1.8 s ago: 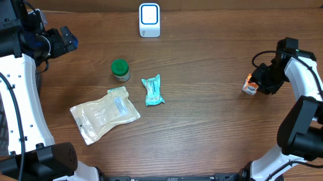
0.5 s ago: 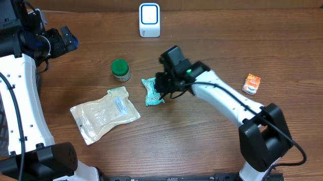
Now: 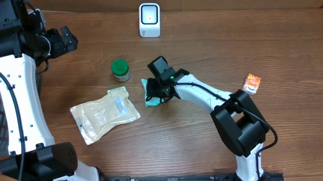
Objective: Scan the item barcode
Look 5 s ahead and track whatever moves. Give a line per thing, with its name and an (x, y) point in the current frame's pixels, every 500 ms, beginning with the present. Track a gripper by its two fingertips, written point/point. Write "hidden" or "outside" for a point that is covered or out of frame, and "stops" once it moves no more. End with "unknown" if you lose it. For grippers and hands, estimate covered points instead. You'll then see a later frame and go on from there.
teal wipes packet: (153, 92) (165, 93) (175, 94) (174, 94) (173, 95) (172, 95) (172, 95) (170, 94) (172, 94) (196, 98) (234, 108)
robot's right gripper: (152, 92)/(152, 92) (155, 98)/(158, 98) (171, 89)/(177, 89) (168, 75)/(174, 76) (170, 82)/(174, 83) (161, 94)/(165, 93) (182, 82)/(190, 82) (179, 95)/(185, 96) (178, 98)/(178, 98) (202, 89)/(202, 89) (233, 91)/(233, 91)

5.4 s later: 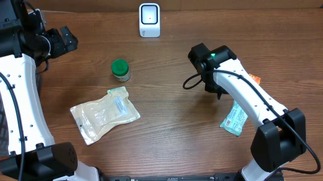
teal wipes packet: (235, 118) (235, 118) (235, 118) (235, 116) (233, 109) (233, 108) (233, 108) (233, 108) (232, 107) (230, 107) (220, 106)
robot's right gripper: (228, 90)/(228, 90) (217, 96)/(230, 97) (252, 109)/(257, 112) (241, 129)/(241, 129) (216, 120)/(216, 120) (243, 97)/(258, 107) (242, 106)/(253, 116) (236, 113)/(246, 123) (237, 108)/(247, 117) (237, 107)/(245, 114) (224, 107)/(225, 107)

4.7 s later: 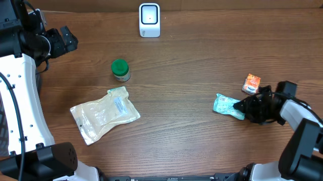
teal wipes packet: (229, 107) (215, 108) (205, 101) (208, 84) (200, 86) (195, 88) hidden hidden hidden (155, 14) (173, 25)
robot's right gripper: (234, 107)/(239, 111) (218, 108)/(219, 108) (212, 102)/(212, 102) (217, 85)/(217, 85) (210, 86)/(210, 86) (193, 68)/(193, 68) (169, 1)/(169, 1) (156, 0)/(156, 0) (157, 6)/(157, 6) (158, 10)/(158, 10) (168, 10)/(168, 10)

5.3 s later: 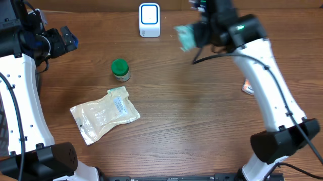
teal wipes packet: (191, 37) (223, 63) (238, 76) (236, 77) stops
beige snack pouch: (104, 114) (104, 114) (104, 114) (104, 114) (104, 114) (104, 114) (104, 114) (104, 114) (104, 114) (111, 112) (131, 107)
small teal tissue pack: (117, 94) (117, 94) (117, 94) (117, 94) (117, 94) (117, 94) (117, 94) (117, 94) (117, 94) (120, 92) (129, 86)
robot's right gripper: (204, 36)/(204, 36) (247, 67)/(247, 68) (248, 76)/(250, 77) (242, 78)/(255, 86) (218, 64)/(231, 69) (165, 76)/(182, 74) (142, 82)/(160, 78) (125, 96)/(139, 91) (121, 110)/(134, 105) (122, 112)/(128, 110) (139, 112)/(143, 111)

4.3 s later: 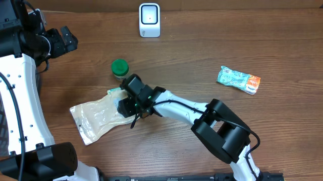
beige snack pouch: (104, 114) (124, 109) (150, 95) (192, 74) (210, 71) (198, 83) (188, 91) stops
small teal tissue pack: (117, 94) (126, 88) (140, 78) (143, 75) stops
robot's right gripper: (121, 111)/(131, 106) (128, 113)/(132, 111) (162, 92)/(166, 91) (203, 78)/(205, 77) (222, 69)/(223, 69) (181, 97)/(185, 90) (163, 112)/(178, 102) (196, 88)/(223, 92) (199, 87)/(224, 92) stops

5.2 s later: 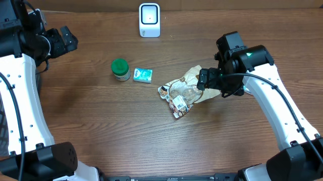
robot's left gripper: (48, 54)/(74, 42) (48, 54)/(74, 42) (40, 42)/(67, 30) (46, 44)/(71, 32) (94, 40)/(94, 40) (174, 67)/(174, 67) (197, 100)/(197, 100) (185, 107)/(185, 107) (165, 97)/(165, 97) (157, 59)/(157, 59) (159, 60)/(159, 60)
robot's right gripper: (199, 88)/(224, 91) (199, 88)/(224, 91) (199, 90)/(225, 93) (198, 86)/(224, 89) (202, 69)/(202, 69) (214, 75)/(215, 75) (234, 75)/(235, 76) (234, 76)/(234, 77) (223, 71)/(230, 74) (192, 61)/(210, 59) (188, 72)/(200, 70)

